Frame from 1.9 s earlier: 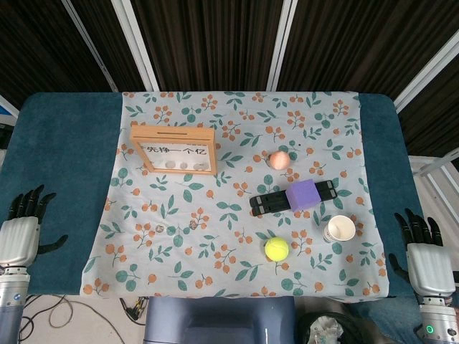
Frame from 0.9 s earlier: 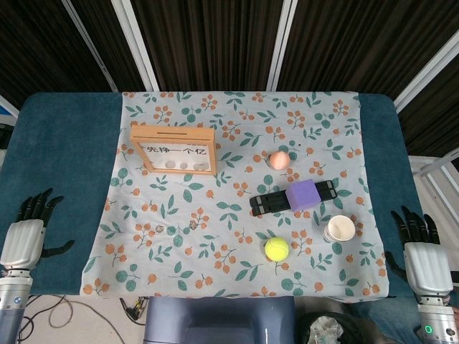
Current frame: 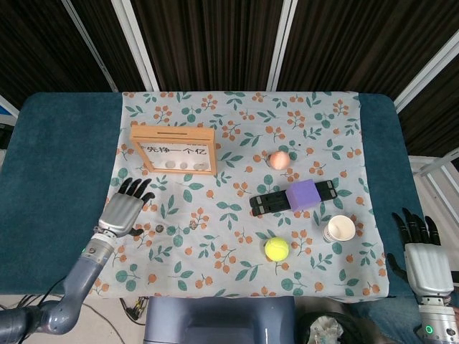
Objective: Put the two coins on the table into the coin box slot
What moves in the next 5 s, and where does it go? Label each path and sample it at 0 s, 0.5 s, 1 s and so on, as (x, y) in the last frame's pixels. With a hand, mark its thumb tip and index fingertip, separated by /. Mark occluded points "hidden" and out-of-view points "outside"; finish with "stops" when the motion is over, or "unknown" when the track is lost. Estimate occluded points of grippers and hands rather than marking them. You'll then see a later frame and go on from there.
left robot hand: (142, 231)/(153, 196) (154, 230)/(166, 199) (158, 232)/(170, 201) (159, 231)/(171, 200) (159, 231)/(170, 200) (159, 231)/(171, 201) (160, 231)/(171, 204) (161, 230)/(170, 209) (161, 230)/(169, 213) (161, 230)/(168, 216) (161, 230)/(167, 218)

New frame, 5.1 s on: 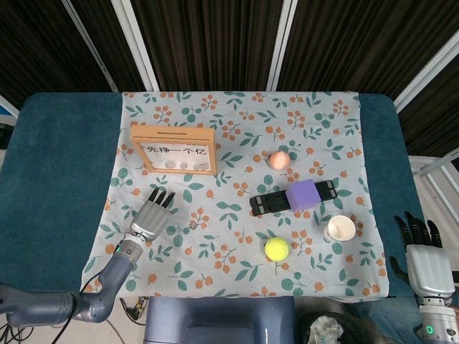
left robot hand: (161, 230)/(167, 218) (159, 229)/(166, 219) (141, 206)/(146, 198) (144, 164)/(148, 158) (160, 138)/(164, 132) (173, 138)/(176, 132) stops
right robot hand: (392, 257)/(395, 216) (392, 258)/(395, 216) (393, 256)/(399, 215) (394, 255)/(402, 215) (401, 253)/(411, 213) (403, 254)/(413, 213) (405, 253)/(416, 213) stops

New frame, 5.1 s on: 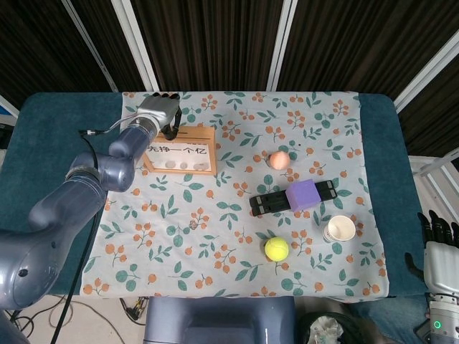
left robot hand: (171, 138)/(175, 131) (177, 140)/(180, 130) (180, 137)/(183, 127) (194, 140)/(198, 128) (172, 195)/(178, 182) (184, 227)/(191, 216) (189, 231)/(199, 216) (189, 229)/(201, 214) stops

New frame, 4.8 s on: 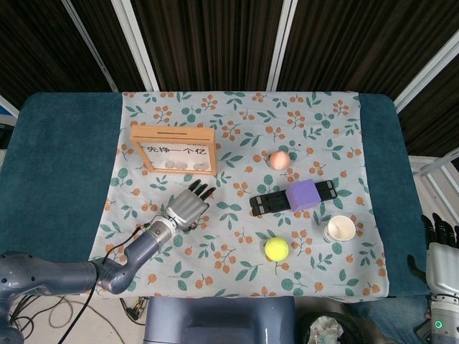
left robot hand: (191, 229)/(202, 214) (194, 227)/(202, 215) (194, 227)/(202, 215) (194, 227)/(202, 215) (194, 227)/(200, 217) (193, 227)/(198, 219) (192, 227)/(197, 220) (192, 226)/(196, 221) (192, 226)/(196, 220) (193, 221)/(198, 215) (200, 199)/(206, 193)

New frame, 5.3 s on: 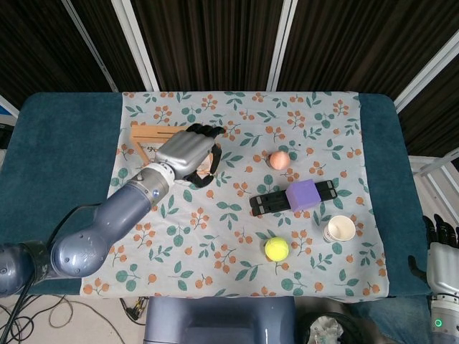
left robot hand: (204, 183)/(211, 177) (191, 136)/(196, 130) (178, 125)/(183, 119) (173, 130)/(178, 124) (170, 134)/(175, 129) (171, 137)/(176, 131) (172, 138)/(177, 133) (172, 138)/(177, 132) (173, 137)/(178, 130) (175, 138)/(180, 131) (177, 138)/(182, 131)

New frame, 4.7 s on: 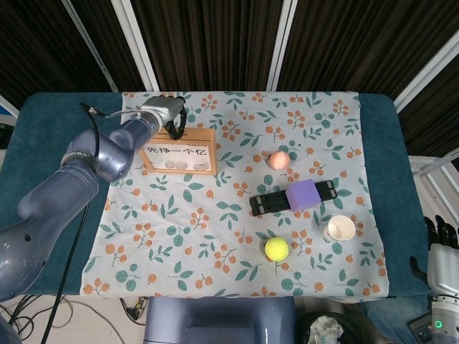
silver coin: hidden (186, 132) (186, 131) (184, 129) (182, 129) (182, 129) (184, 130) hidden hidden (189, 166) (189, 166)
left robot hand: (176, 138)/(181, 132) (178, 138)/(183, 131) (177, 137)/(182, 130) (176, 135)/(182, 127) (174, 134)/(180, 127) (173, 133)/(179, 126) (177, 134)/(182, 127) (180, 131)/(186, 123) (191, 117)/(199, 109) (188, 115)/(199, 103) (121, 160)/(135, 137)

